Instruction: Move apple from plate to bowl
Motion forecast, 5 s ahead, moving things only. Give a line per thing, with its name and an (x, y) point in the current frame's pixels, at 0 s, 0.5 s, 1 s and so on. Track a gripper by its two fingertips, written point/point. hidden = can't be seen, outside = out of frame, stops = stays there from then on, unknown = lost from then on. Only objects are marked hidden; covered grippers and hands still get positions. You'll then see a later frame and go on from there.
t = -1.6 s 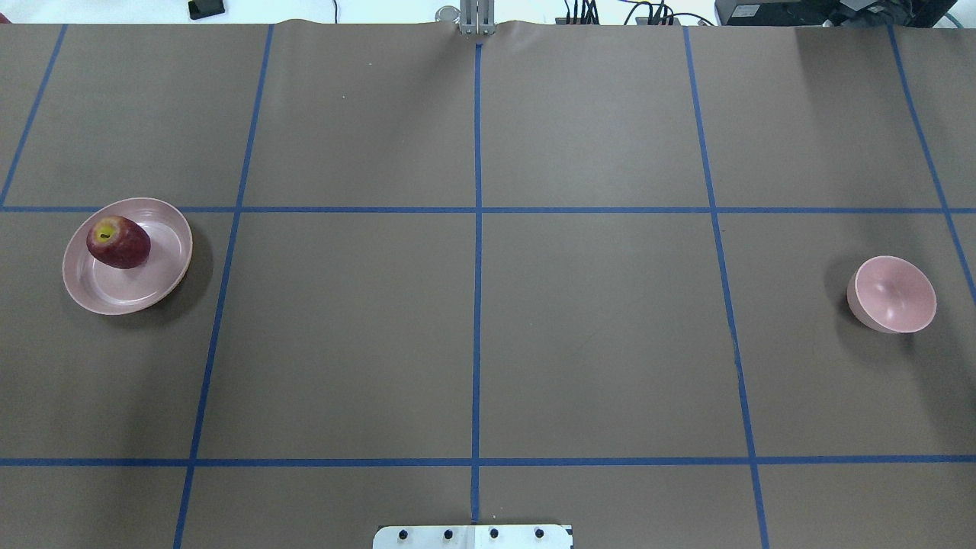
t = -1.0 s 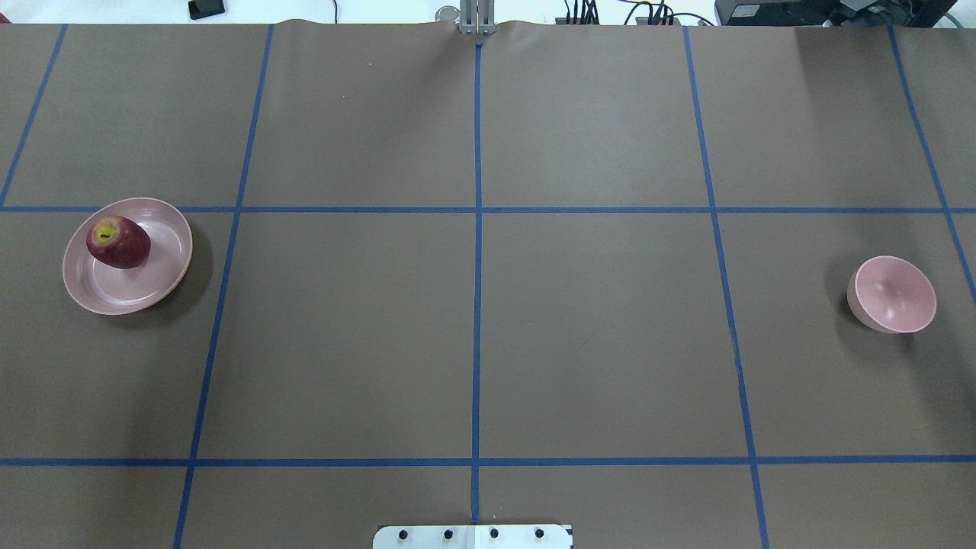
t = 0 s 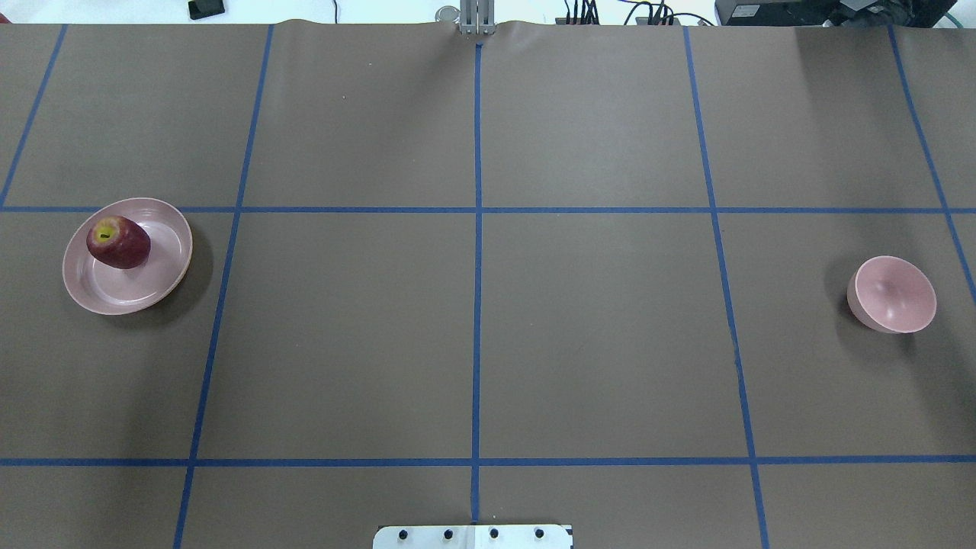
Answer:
small pink bowl: (891, 294) (891, 294) (891, 294) (891, 294) (891, 294) (890, 294) (878, 293) (816, 289) (696, 282) (577, 275) (496, 274)
robot's right gripper: outside outside outside (927, 291)/outside (908, 308)/(952, 303) (897, 301)/(925, 299) (897, 298)/(899, 298) (845, 274)/(847, 274) (689, 251)/(691, 251) (575, 264)/(577, 265) (521, 288)/(524, 289)

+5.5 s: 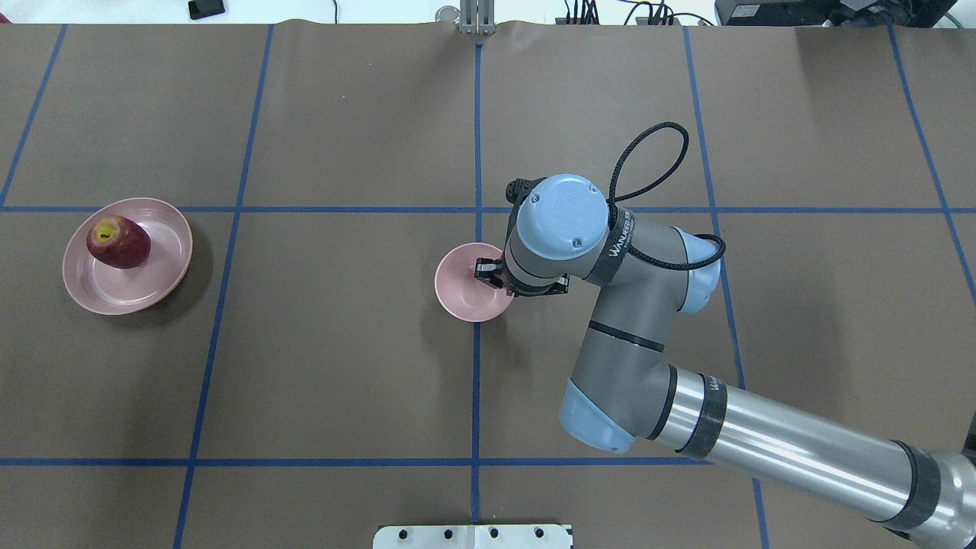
robot's left gripper: outside outside outside outside outside outside/(55, 186) (65, 204)/(125, 208) (80, 209)/(135, 214) (92, 219)/(146, 224) stops
robot's right gripper: (506, 293)/(509, 293) (505, 299)/(507, 300) (495, 282)/(524, 287) (559, 188)/(620, 195) (743, 148)/(801, 143) (956, 174)/outside outside outside stops

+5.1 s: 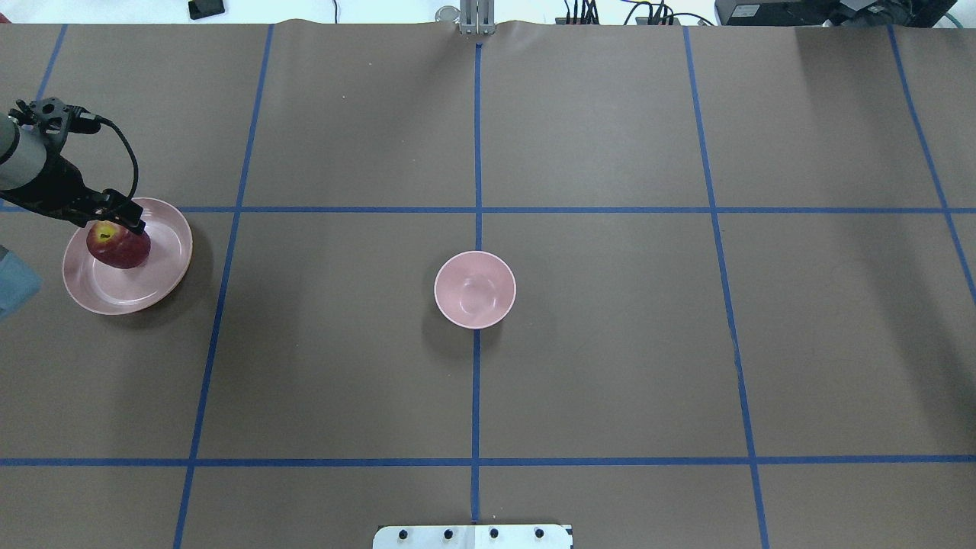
red apple: (117, 241) (117, 241) (117, 241) (117, 241) (119, 240) (210, 252) (312, 267) (412, 279) (454, 272) (475, 281) (476, 289)
robot's left gripper: (87, 222)/(140, 229) (85, 224)/(138, 233) (89, 227)/(141, 235) (91, 234)/(143, 242) (98, 236)/(142, 243) (103, 218)/(154, 224) (231, 243)/(291, 244) (382, 273)/(440, 272) (438, 256)/(492, 255) (450, 277)/(502, 277) (450, 287)/(501, 287)

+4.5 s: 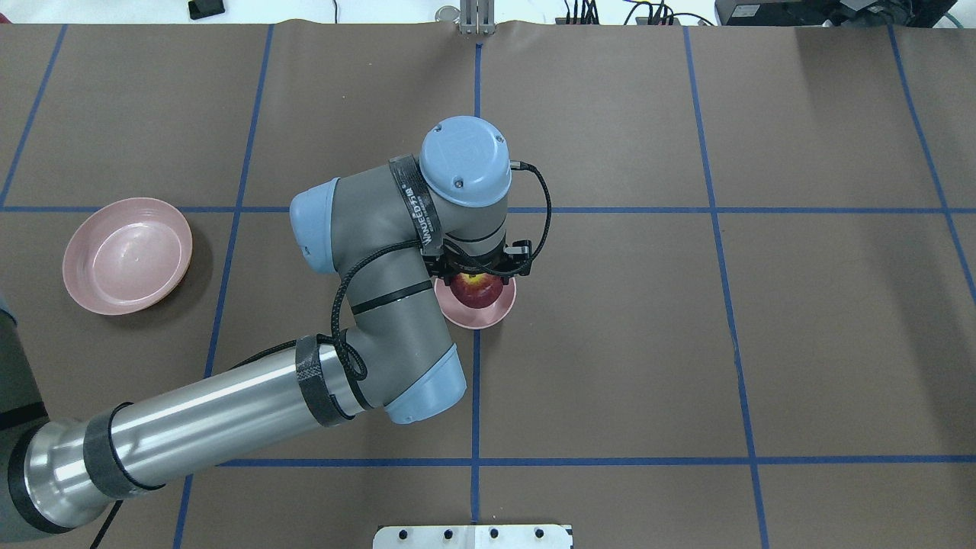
robot's left gripper: (450, 279)/(502, 278) (450, 287)/(501, 287) (451, 286)/(501, 286) (451, 285)/(504, 286) (443, 271)/(503, 271) (321, 224)/(381, 230) (125, 160)/(183, 177) outside outside outside outside

